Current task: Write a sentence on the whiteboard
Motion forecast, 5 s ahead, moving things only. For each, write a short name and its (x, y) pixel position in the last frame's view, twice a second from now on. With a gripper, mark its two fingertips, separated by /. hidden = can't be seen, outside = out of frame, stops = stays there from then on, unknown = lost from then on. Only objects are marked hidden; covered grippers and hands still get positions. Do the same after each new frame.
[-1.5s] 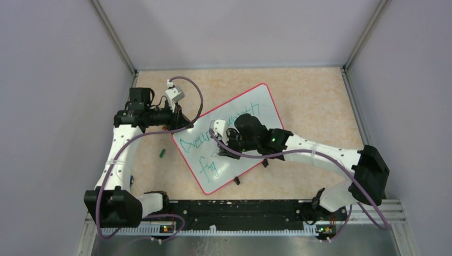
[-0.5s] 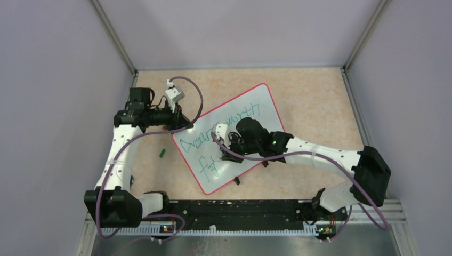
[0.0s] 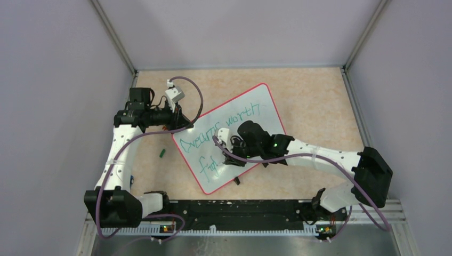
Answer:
white marker with green tip: (228, 162) (228, 159) (228, 157) (229, 158) (232, 161) (230, 155) (232, 152) (233, 149) (230, 147) (232, 154) (234, 153)
robot's right gripper: (225, 161)/(225, 159) (224, 160)/(225, 158) (223, 155)/(224, 154) (225, 155)/(225, 154) (228, 160)/(228, 158) (226, 155)/(227, 153) (228, 152)/(229, 150) (230, 149)/(230, 148) (226, 147)/(226, 145) (228, 154)/(229, 153) (232, 156)/(232, 155)

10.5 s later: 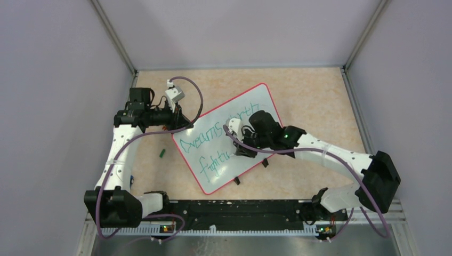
white marker with green tip: (239, 152) (239, 149) (241, 147) (243, 149) (245, 148) stops
robot's right gripper: (236, 152)/(237, 150) (235, 148)/(236, 146) (237, 147)/(238, 146) (239, 149)/(240, 148) (241, 150)/(242, 148) (242, 144)/(242, 142) (240, 142)/(240, 141) (240, 147)/(240, 146) (241, 146)/(242, 145) (241, 142)/(241, 140) (241, 142)/(242, 141)

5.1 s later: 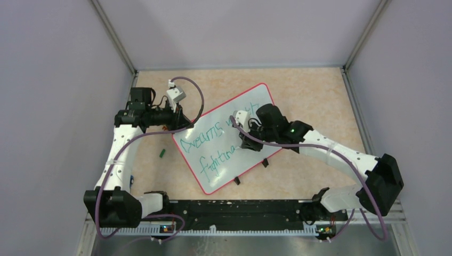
white marker with green tip: (246, 146) (248, 153) (246, 153) (246, 150) (256, 139) (253, 134) (252, 136) (253, 142) (256, 150) (250, 145) (251, 143)
robot's right gripper: (242, 145)/(242, 143) (245, 152)/(245, 151) (241, 159)/(241, 157) (244, 149)/(245, 147) (254, 139)/(255, 138) (251, 133)/(251, 131) (248, 134)/(249, 133) (250, 141)/(250, 140) (253, 152)/(254, 150) (246, 143)/(247, 142) (249, 141)/(249, 140)

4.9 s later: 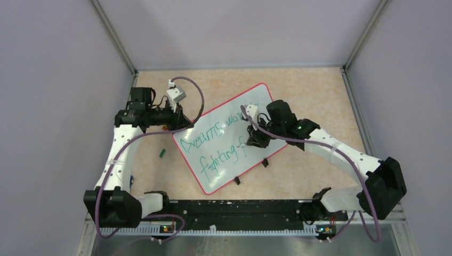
white marker with green tip: (251, 143) (256, 141) (258, 139) (257, 138) (256, 138) (258, 142) (260, 135) (258, 136) (260, 132) (262, 134) (265, 140)
robot's right gripper: (247, 142)/(248, 140) (253, 141)/(253, 140) (255, 139)/(256, 138) (255, 137)/(256, 135) (253, 137)/(254, 136) (256, 142)/(257, 141) (256, 135)/(257, 133) (254, 135)/(255, 134) (258, 132)/(258, 131) (259, 131)/(260, 130) (263, 143)/(264, 142)

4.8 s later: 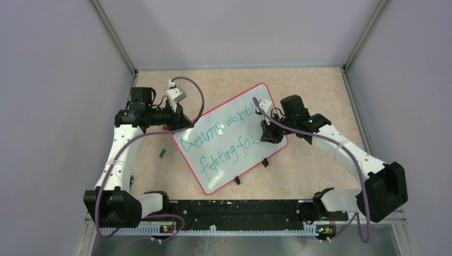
white marker with green tip: (264, 139) (266, 142) (266, 138) (267, 134) (269, 133) (270, 136) (269, 136) (269, 137) (265, 129) (261, 120) (263, 115)
robot's left gripper: (193, 124)/(194, 125) (193, 124)/(194, 125) (193, 124)/(194, 125) (193, 123)/(194, 124) (194, 123)/(194, 124) (194, 123)/(194, 124) (194, 123)/(194, 124) (194, 123)/(195, 124) (191, 118)/(196, 124) (151, 98)/(162, 103) (153, 143)/(162, 144)
robot's right gripper: (262, 138)/(262, 137) (263, 142)/(263, 141) (262, 134)/(262, 133) (264, 131)/(265, 130) (266, 134)/(266, 133) (267, 135)/(267, 134) (267, 135)/(267, 134) (267, 137)/(268, 136) (262, 128)/(263, 126) (259, 119)/(260, 118) (263, 112)/(264, 111)

